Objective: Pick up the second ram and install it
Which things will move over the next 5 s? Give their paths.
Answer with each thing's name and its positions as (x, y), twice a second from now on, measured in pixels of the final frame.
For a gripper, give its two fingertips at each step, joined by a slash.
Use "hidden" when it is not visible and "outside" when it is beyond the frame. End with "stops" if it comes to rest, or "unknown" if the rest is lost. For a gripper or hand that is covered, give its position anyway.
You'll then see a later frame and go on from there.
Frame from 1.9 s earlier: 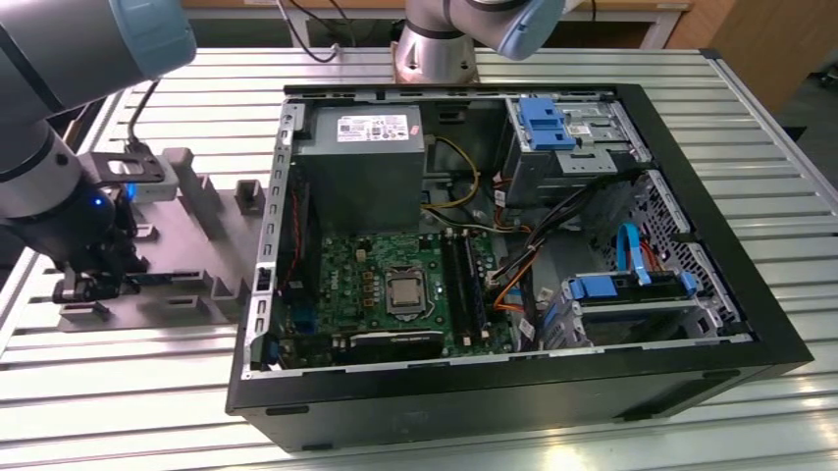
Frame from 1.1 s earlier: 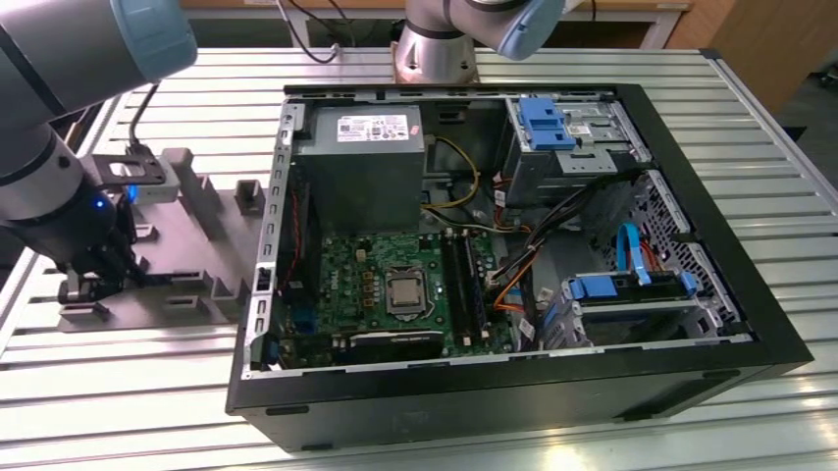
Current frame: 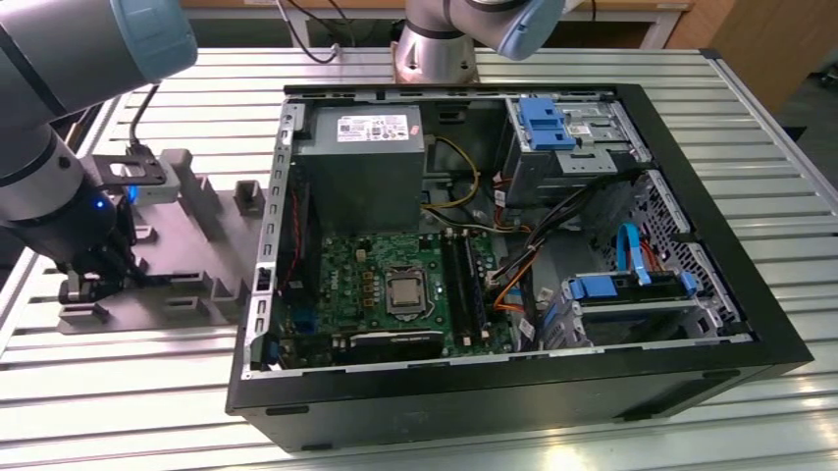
dark RAM stick: (139, 281) (139, 281) (138, 280) (133, 276) (130, 273) (129, 273) (128, 271) (127, 270) (125, 268) stops
gripper: (140, 286)/(139, 288) (140, 285)/(139, 288) (139, 284)/(138, 287) (135, 280)/(134, 283) (132, 277)/(131, 280) (131, 277)/(130, 280) (130, 276)/(129, 279) (129, 274)/(128, 277) stops

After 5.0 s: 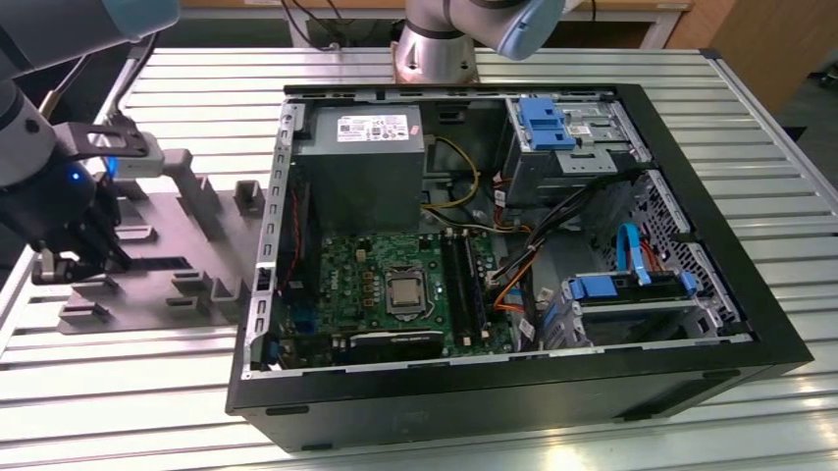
dark RAM stick: (122, 264) (120, 263) (118, 261) (117, 259) (115, 257) (113, 255) (111, 252) (109, 250) (107, 248) stops
gripper: (125, 270)/(124, 273) (123, 269)/(122, 272) (122, 267)/(121, 270) (120, 265)/(119, 268) (118, 263)/(117, 266) (116, 261)/(115, 264) (114, 259)/(113, 262) (112, 256)/(110, 260) (109, 254)/(108, 258) stops

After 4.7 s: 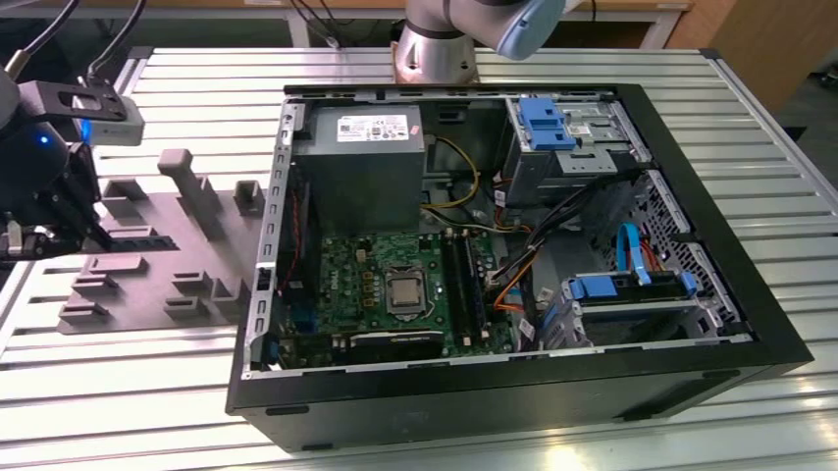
dark RAM stick: (103, 245) (101, 243) (99, 241) (97, 237) (96, 235) (93, 234) (91, 232) (89, 229) (87, 227) (85, 224) (82, 221)
gripper: (107, 251)/(105, 255) (104, 249)/(103, 252) (102, 247)/(101, 250) (100, 245)/(99, 248) (97, 242)/(96, 246) (96, 241)/(94, 244) (93, 238)/(92, 242) (91, 236)/(90, 240) (89, 234)/(88, 237) (87, 232)/(85, 235) (84, 229)/(83, 232)

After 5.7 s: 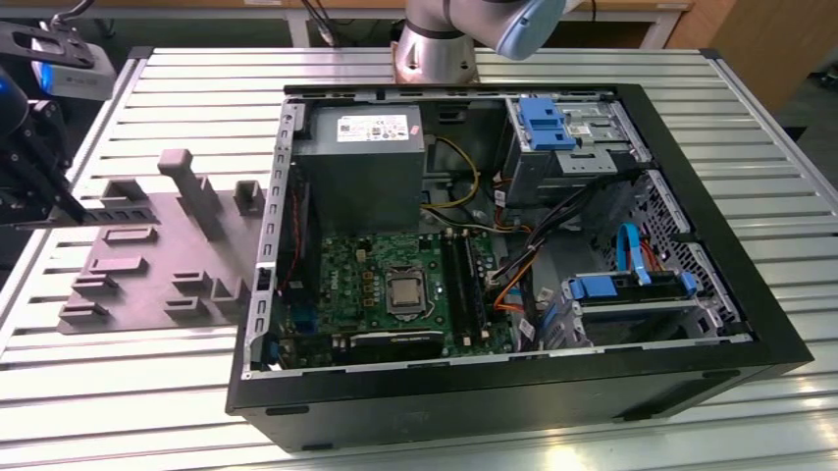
dark RAM stick: (79, 217) (76, 214) (72, 211) (68, 207) (63, 201) (58, 195) (52, 189) (45, 183) (37, 175) (30, 167) (23, 159)
gripper: (80, 225)/(79, 228) (78, 223)/(76, 226) (75, 220)/(74, 223) (72, 217)/(70, 220) (67, 212)/(65, 215) (60, 205)/(59, 209) (54, 199)/(53, 202) (47, 193)/(46, 196) (41, 186)/(39, 190) (34, 179)/(32, 182) (26, 171)/(24, 175)

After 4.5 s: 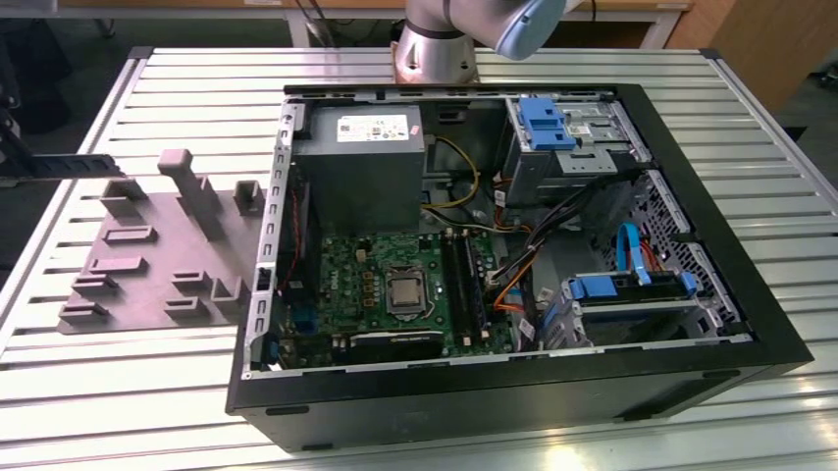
dark RAM stick: (30, 167) (23, 159) (16, 152) (10, 145) (6, 140) (9, 140) (12, 140) (21, 140) (28, 140) (34, 140) (41, 139)
gripper: (34, 179)/(32, 182) (26, 171)/(24, 175) (18, 163)/(16, 167) (10, 155)/(8, 159) (7, 152)/(5, 156) (7, 152)/(5, 156) (14, 152)/(12, 156) (23, 152)/(21, 155) (30, 151)/(28, 155) (37, 151)/(35, 155) (43, 151)/(41, 155)

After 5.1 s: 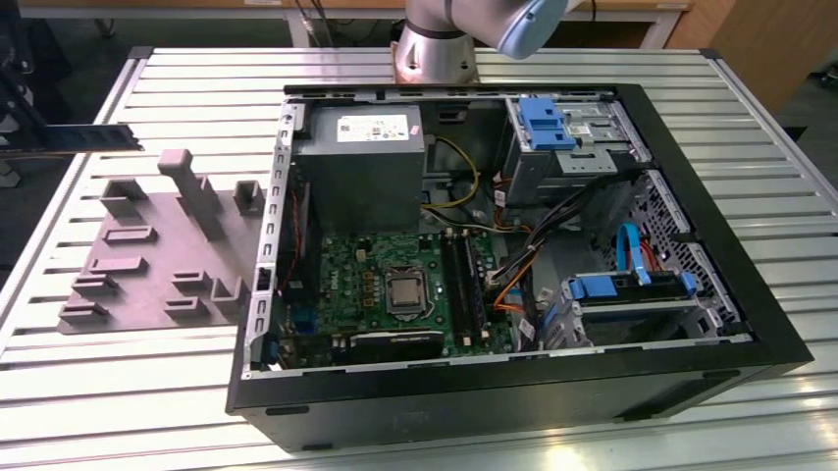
dark RAM stick: (42, 139) (49, 139) (57, 139) (64, 139) (71, 139) (76, 139) (82, 139) (85, 139) stops
gripper: (44, 151)/(43, 155) (52, 151)/(50, 154) (60, 151)/(58, 154) (67, 150)/(65, 154) (74, 150)/(72, 154) (80, 150)/(78, 154) (85, 150)/(83, 154) (88, 150)/(87, 153) (89, 150)/(87, 153) (92, 150)/(90, 153) (98, 150)/(97, 153)

